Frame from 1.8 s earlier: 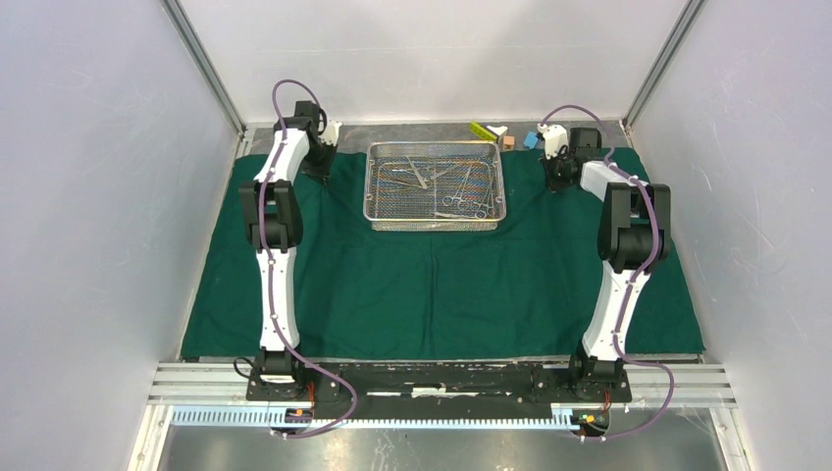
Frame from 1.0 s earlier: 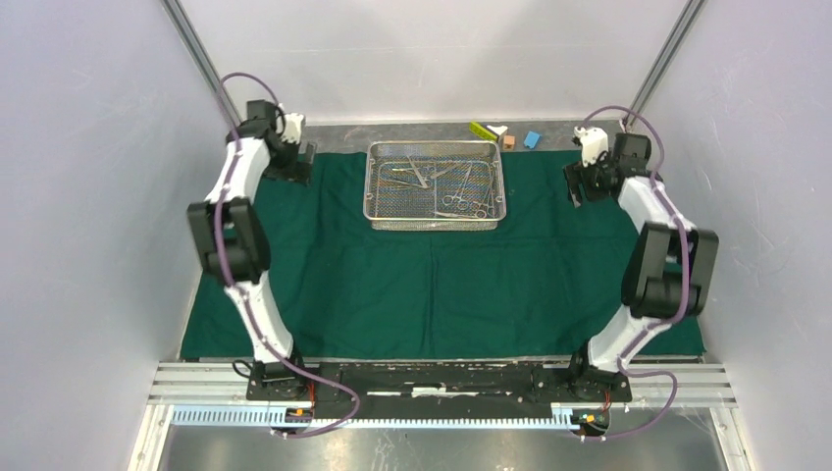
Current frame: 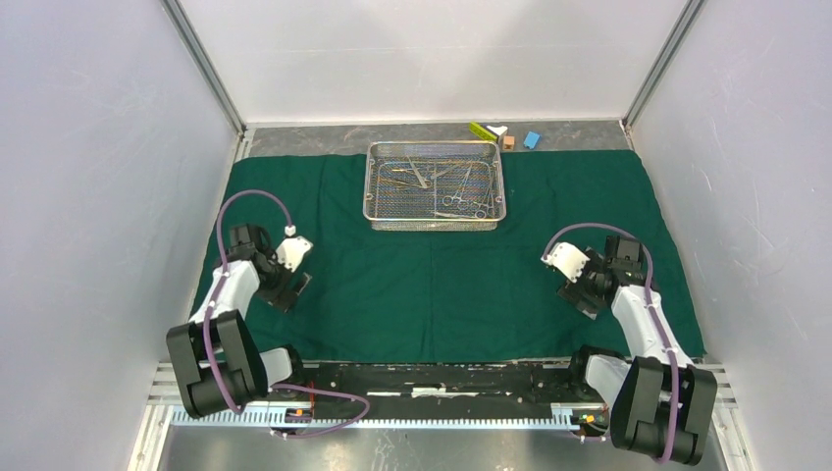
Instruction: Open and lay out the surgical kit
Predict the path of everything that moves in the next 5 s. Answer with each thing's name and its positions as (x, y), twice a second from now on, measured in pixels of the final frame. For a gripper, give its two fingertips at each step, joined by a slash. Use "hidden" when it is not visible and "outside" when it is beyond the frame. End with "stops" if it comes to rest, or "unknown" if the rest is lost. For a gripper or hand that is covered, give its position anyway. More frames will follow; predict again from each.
robot's left gripper: (262, 287)/(289, 306) (257, 288)/(283, 309) (255, 213)/(286, 227) (295, 179)/(323, 183) (280, 178)/(310, 183) (264, 175)/(295, 181) (232, 222)/(266, 230) (236, 305)/(267, 315) (228, 313)/(259, 323) (217, 306)/(250, 318) (221, 314)/(254, 327)
robot's right gripper: (583, 305)/(599, 279) (589, 315)/(606, 286) (586, 250)/(614, 226) (570, 191)/(599, 180) (573, 191)/(602, 181) (594, 192)/(625, 182) (594, 252)/(623, 232) (603, 313)/(628, 289) (607, 317)/(634, 292) (613, 328)/(640, 302) (619, 348)/(645, 323)

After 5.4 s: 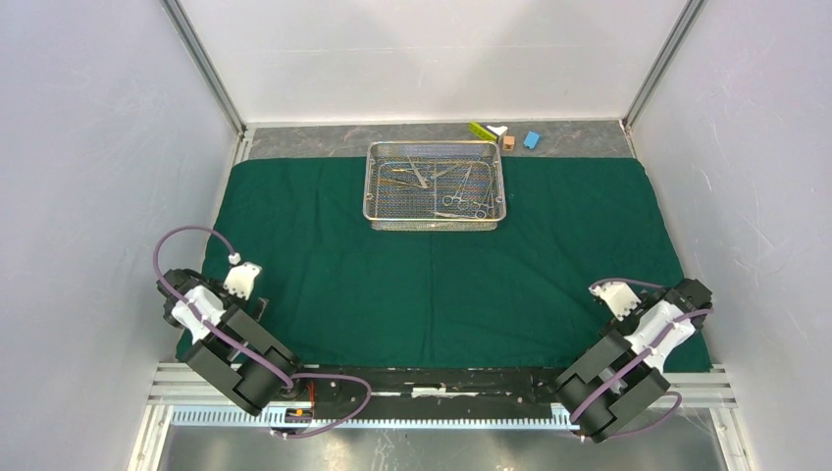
robot's left gripper: (221, 324)/(253, 336) (214, 327)/(245, 343) (197, 294)/(231, 310) (233, 255)/(265, 269) (235, 261)/(267, 274) (234, 262)/(266, 275) (232, 263)/(264, 276) (230, 258)/(262, 270) (233, 258)/(265, 270) (232, 257)/(264, 268) (229, 238)/(263, 244)
robot's right gripper: (628, 359)/(654, 333) (628, 359)/(648, 329) (632, 323)/(654, 294) (591, 240)/(618, 221) (600, 245)/(628, 228) (608, 245)/(636, 226) (612, 248)/(639, 228) (597, 203)/(627, 187) (586, 198)/(615, 186) (592, 198)/(621, 184) (580, 176)/(610, 161)

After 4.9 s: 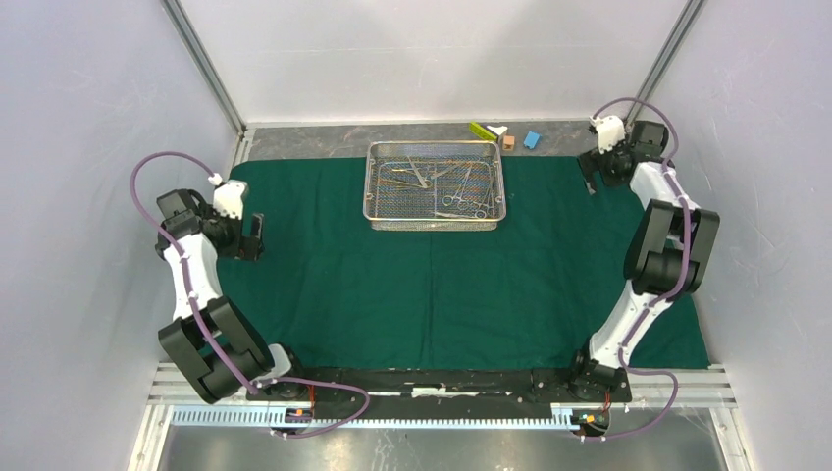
wire mesh instrument tray: (434, 185) (434, 185) (434, 185) (434, 185) (434, 185) (417, 198) (374, 188) (359, 190) (362, 197) stops
long ring-handled forceps: (460, 189) (460, 189) (460, 189) (460, 189) (460, 189) (444, 213) (393, 193) (374, 190) (376, 196) stops
shorter ring-handled forceps: (484, 196) (484, 196) (484, 196) (484, 196) (484, 196) (464, 218) (414, 193) (398, 188) (401, 195) stops
steel tweezers: (417, 173) (417, 173) (417, 173) (417, 173) (417, 173) (407, 182) (354, 176) (336, 176) stops
robot's left gripper: (228, 242)/(262, 248) (272, 210)/(303, 219) (303, 198)/(333, 207) (341, 177)/(365, 182) (370, 183)/(379, 184) (363, 183)/(364, 183) (297, 186)/(298, 186) (303, 191)/(304, 191) (304, 195)/(306, 195) (288, 168)/(315, 166) (372, 162)/(390, 169)
robot's right gripper: (585, 183)/(615, 169) (469, 157)/(492, 131) (424, 177)/(440, 154) (442, 190)/(459, 166) (484, 189)/(504, 165) (505, 201)/(527, 179) (507, 204)/(529, 180) (510, 208)/(532, 184) (511, 208)/(533, 184) (513, 212)/(536, 188) (517, 226)/(540, 203)

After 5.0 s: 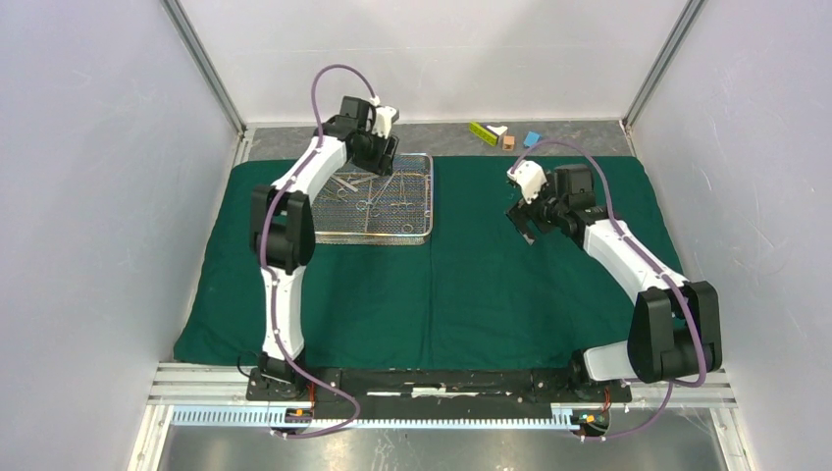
long ring-handled forceps: (376, 196) (376, 196) (376, 196) (375, 193) (374, 184) (393, 205) (386, 206) (384, 204) (381, 202) (376, 191) (360, 189)
robot's left gripper: (373, 166)/(390, 173) (380, 190)/(392, 195) (379, 192)/(386, 196) (381, 192)/(382, 192) (380, 183)/(380, 183) (386, 178)/(386, 178) (388, 183)/(401, 193) (390, 193)/(398, 200) (394, 197)/(394, 197) (391, 180)/(391, 180) (376, 172)/(376, 172)
robot's right gripper: (517, 227)/(540, 204) (518, 230)/(541, 207) (517, 229)/(540, 206) (517, 229)/(539, 206) (516, 230)/(538, 207) (487, 201)/(509, 182) (481, 205)/(503, 184) (495, 228)/(517, 208) (497, 231)/(518, 211) (500, 231)/(521, 211) (502, 224)/(525, 203)

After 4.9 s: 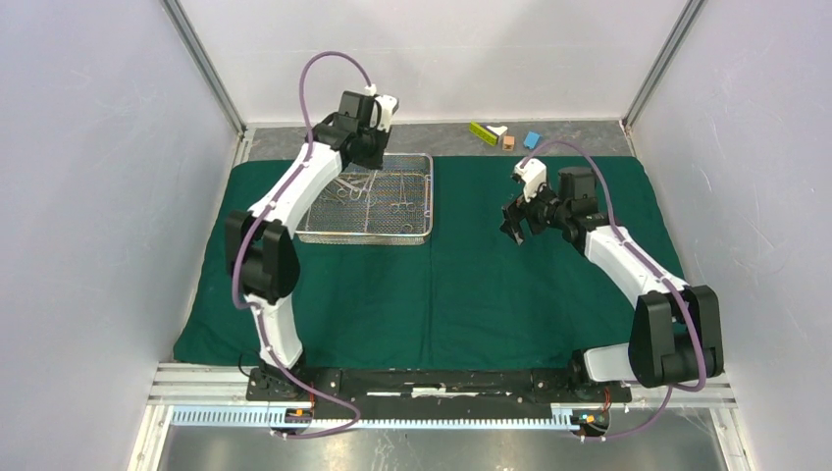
long ring-handled forceps: (360, 181) (361, 247) (358, 300) (347, 306) stops
robot's left gripper: (380, 162)/(380, 162) (372, 228)/(372, 228) (363, 281)/(363, 281) (351, 289)/(351, 289) (351, 287)/(351, 287) (350, 287)/(356, 287) (345, 251)/(373, 251) (366, 186)/(392, 192) (395, 198)/(414, 199) (398, 197)/(408, 198) (398, 196)/(401, 196)
robot's right gripper: (501, 226)/(524, 206) (513, 220)/(537, 198) (533, 232)/(560, 210) (533, 232)/(562, 209) (531, 233)/(559, 210) (530, 234)/(558, 211) stops

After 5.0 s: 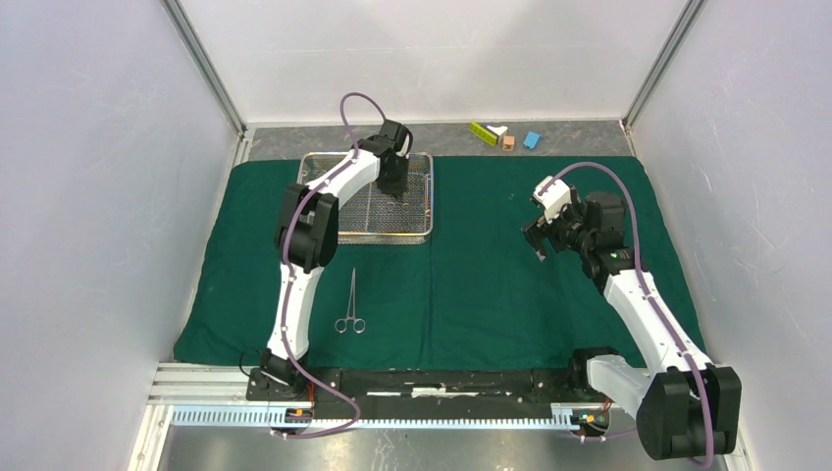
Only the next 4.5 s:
shorter ring-handled forceps: (399, 194) (396, 188) (387, 188) (380, 192) (378, 193) (378, 193) (378, 198) (373, 219) (365, 247) (363, 291)
robot's left gripper: (398, 196)/(401, 196) (397, 186)/(400, 187) (394, 191)/(394, 191) (382, 182)/(393, 184) (373, 184)/(385, 185) (377, 184)/(381, 184) (381, 186)/(381, 186) (384, 188)/(384, 188) (374, 192)/(374, 192) (368, 272)/(368, 272)

